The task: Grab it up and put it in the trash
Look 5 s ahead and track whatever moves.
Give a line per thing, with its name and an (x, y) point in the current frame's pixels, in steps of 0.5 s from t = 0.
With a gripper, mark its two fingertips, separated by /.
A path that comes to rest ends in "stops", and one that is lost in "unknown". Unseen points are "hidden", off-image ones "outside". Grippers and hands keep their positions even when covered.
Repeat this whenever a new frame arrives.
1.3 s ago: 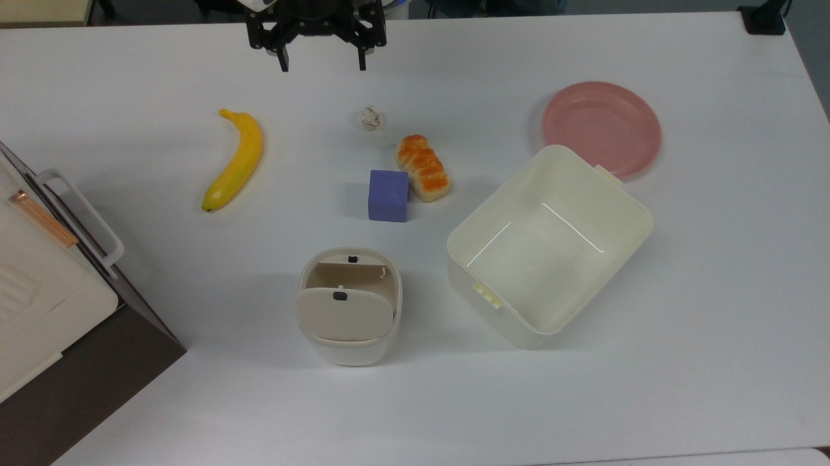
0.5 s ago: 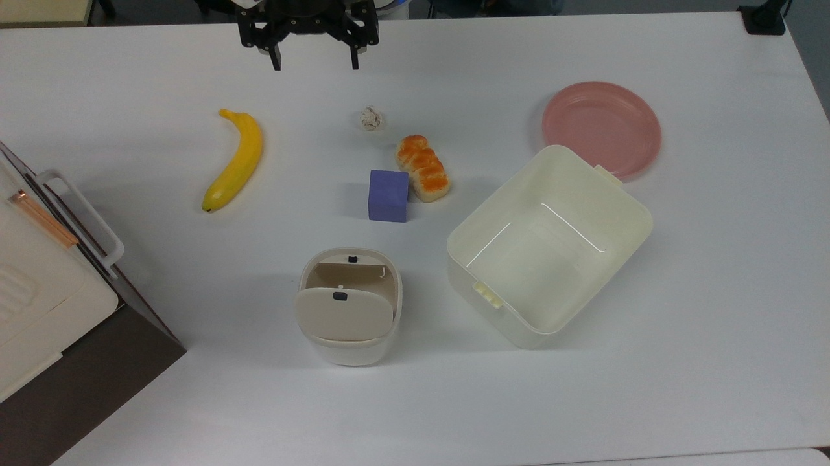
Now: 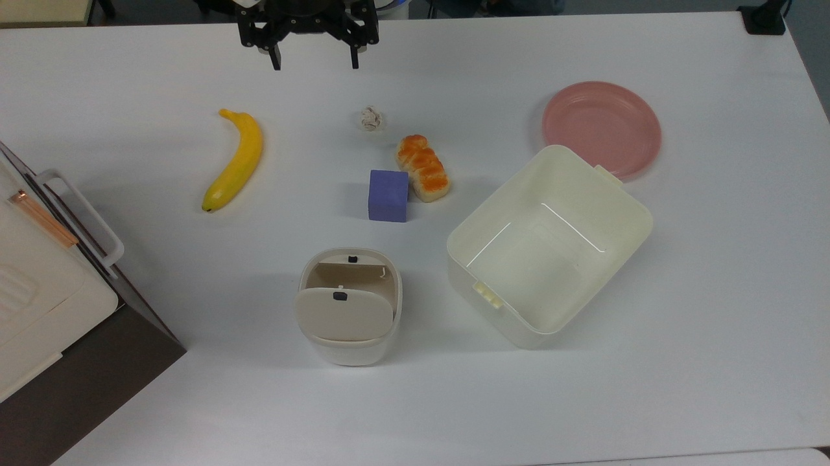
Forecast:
black two-finger gripper: (278, 69)/(355, 67) (278, 69)/(355, 67) (274, 68)/(352, 67) (271, 67)/(351, 67) (273, 67)/(352, 67) (275, 68)/(353, 67) (280, 77)/(357, 75) (314, 98)/(383, 93) (344, 119)/(401, 110) (351, 128)/(391, 119) (363, 125)/(383, 118)

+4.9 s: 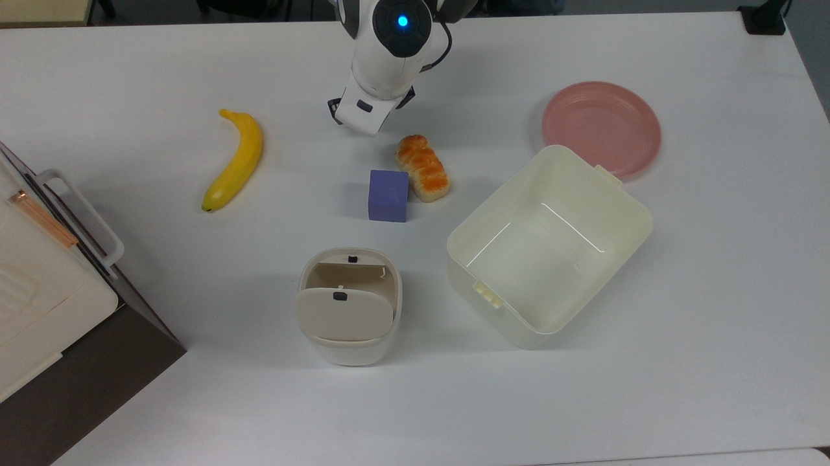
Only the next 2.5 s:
crumpled white paper ball: hidden (372, 133) (355, 177) (326, 261) hidden hidden
black two-finger gripper: (359, 124)/(383, 116) (364, 135)/(380, 131) (343, 180)/(366, 178) (305, 256)/(347, 261) (288, 200)/(366, 211) (288, 97)/(367, 105)

